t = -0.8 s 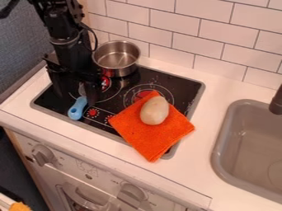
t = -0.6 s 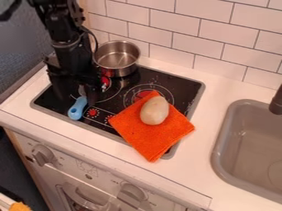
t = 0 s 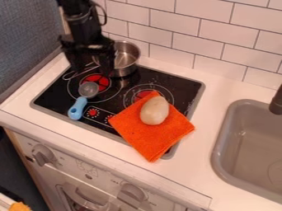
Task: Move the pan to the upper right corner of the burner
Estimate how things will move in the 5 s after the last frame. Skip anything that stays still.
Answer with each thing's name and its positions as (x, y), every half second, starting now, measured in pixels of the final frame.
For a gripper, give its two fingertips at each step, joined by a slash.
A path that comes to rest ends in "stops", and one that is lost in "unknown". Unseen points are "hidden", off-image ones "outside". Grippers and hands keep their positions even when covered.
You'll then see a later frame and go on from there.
steel pan with wire handle: (113, 60) (113, 60) (115, 60) (115, 60) (113, 58) (121, 55) (148, 56) (172, 64) (180, 74) (184, 79) (185, 79)
black robot gripper: (78, 72)/(107, 76) (117, 60)/(144, 65) (130, 61)/(156, 68) (132, 63)/(152, 71) (133, 59)/(142, 63) (141, 54)/(145, 56) (167, 55)/(172, 57) (188, 67)/(194, 70) (192, 79)/(202, 85) (176, 73)/(196, 81) (159, 62)/(188, 72)

